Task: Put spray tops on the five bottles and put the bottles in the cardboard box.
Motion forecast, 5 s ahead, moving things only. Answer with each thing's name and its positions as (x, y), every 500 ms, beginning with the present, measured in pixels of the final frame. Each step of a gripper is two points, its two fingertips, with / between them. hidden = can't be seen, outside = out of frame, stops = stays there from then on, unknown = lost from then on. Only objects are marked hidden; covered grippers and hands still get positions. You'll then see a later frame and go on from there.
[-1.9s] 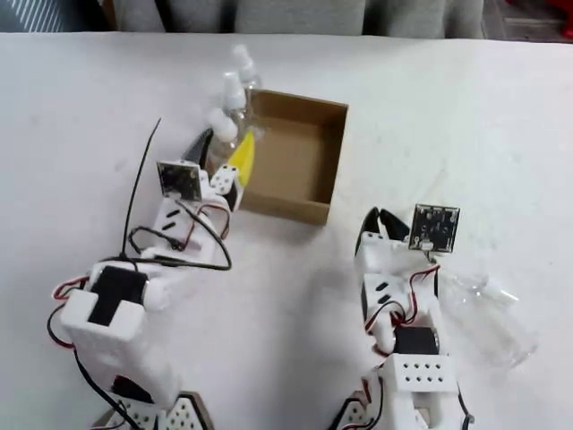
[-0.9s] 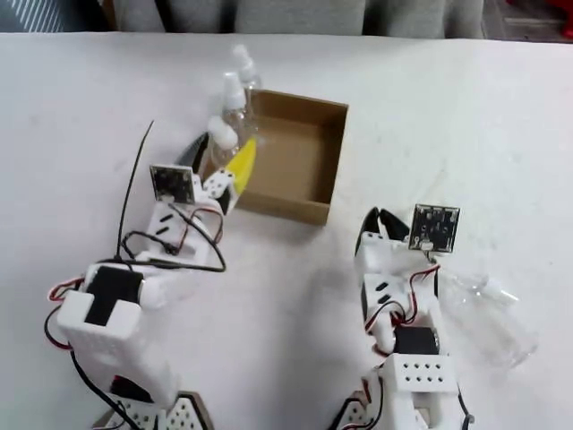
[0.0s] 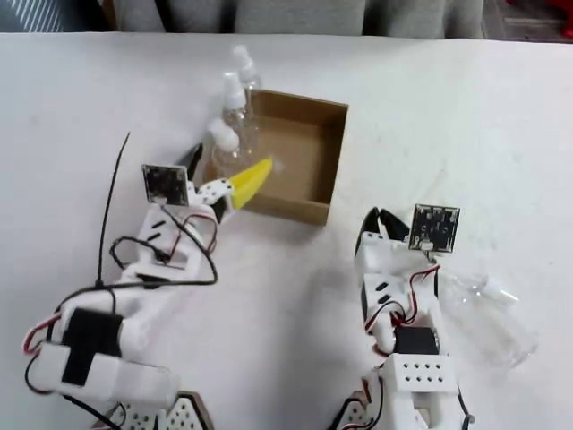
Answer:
clear plastic bottle: (351, 287) (351, 287) (351, 287) (351, 287) (351, 287) (351, 287) (351, 287) (351, 287) (362, 279) (378, 267) hidden
left gripper: (201, 142)/(272, 159) (181, 171)/(254, 182) (182, 202)/(229, 211) (175, 232)/(184, 233) (174, 269)/(183, 270) (174, 283)/(183, 284) stops
right gripper: (382, 210)/(376, 208) (381, 211)/(376, 209) (381, 212)/(375, 211) (389, 216)/(382, 215) (400, 241)/(392, 241) (400, 261)/(390, 264) (396, 270)/(384, 279) (381, 274)/(366, 293) (372, 263)/(354, 291) (446, 256)/(429, 278) (569, 267)/(550, 276)

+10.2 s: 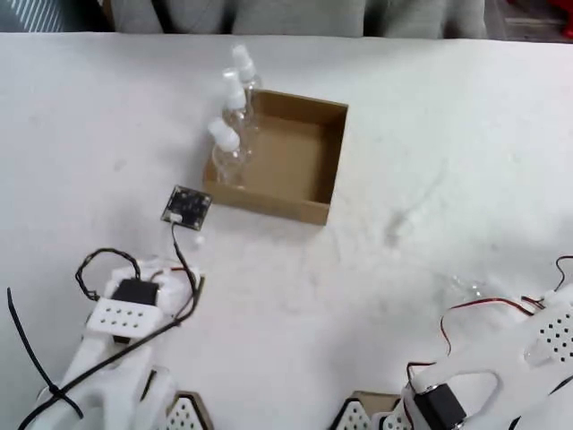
right gripper: outside outside (571, 302)/(546, 294) (571, 300)/(534, 282) outside outside outside (431, 203)/(406, 196) (421, 206)/(401, 202) (427, 186)/(414, 183) (405, 224)/(396, 230)

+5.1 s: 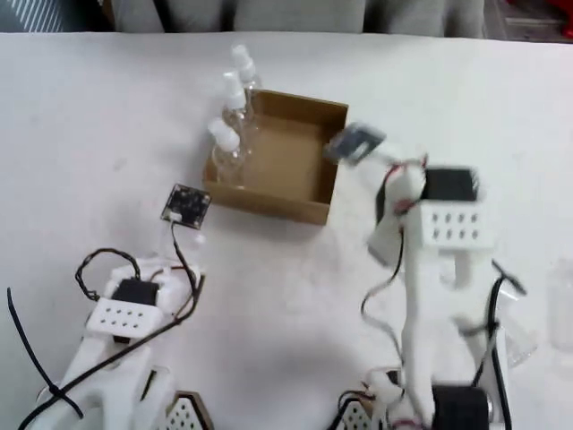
white spray top with tube: hidden hidden (315, 319) (315, 319) (315, 319) (315, 319) (315, 319) (315, 319) (315, 312) (314, 303) (314, 300)
left gripper: (175, 286)/(184, 288) (149, 277)/(158, 278) (124, 271)/(133, 270) (158, 271)/(167, 273) (223, 295)/(229, 312) (283, 310)/(287, 346) (325, 304)/(328, 336) (336, 304)/(338, 328) (326, 303)/(327, 321) (312, 301)/(314, 314) (306, 300)/(308, 311)
right gripper: (398, 235)/(390, 244) (351, 305)/(348, 316) (339, 309)/(336, 328) (481, 309)/(471, 316) outside outside outside outside outside outside outside

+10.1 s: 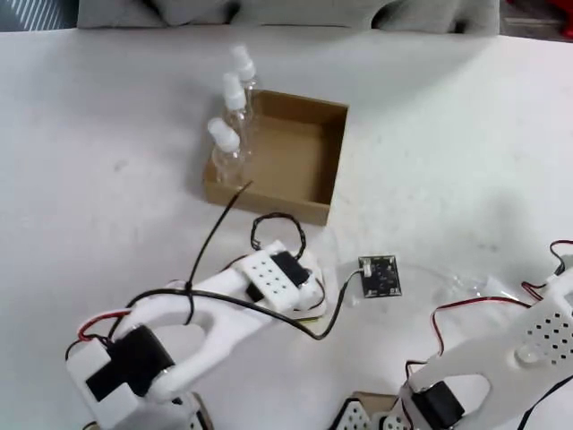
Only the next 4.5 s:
clear plastic bottle: hidden hidden hidden hidden hidden hidden hidden hidden (463, 194) (436, 203)
white spray top with tube: (315, 301) (315, 301) (315, 301) (315, 301) (315, 301) (315, 301) (310, 294) (302, 283) (285, 277) (267, 279)
left gripper: (306, 301)/(307, 312) (306, 301)/(307, 312) (306, 301)/(307, 312) (306, 301)/(307, 312) (306, 301)/(307, 312) (306, 301)/(307, 312) (300, 294)/(302, 305) (292, 282)/(293, 293) (278, 274)/(281, 284) (263, 274)/(269, 283)
right gripper: (571, 303)/(549, 296) (571, 303)/(549, 296) (571, 302)/(549, 295) (571, 301)/(549, 294) outside outside outside (543, 228)/(520, 209) (486, 207)/(464, 186) (462, 208)/(441, 186)

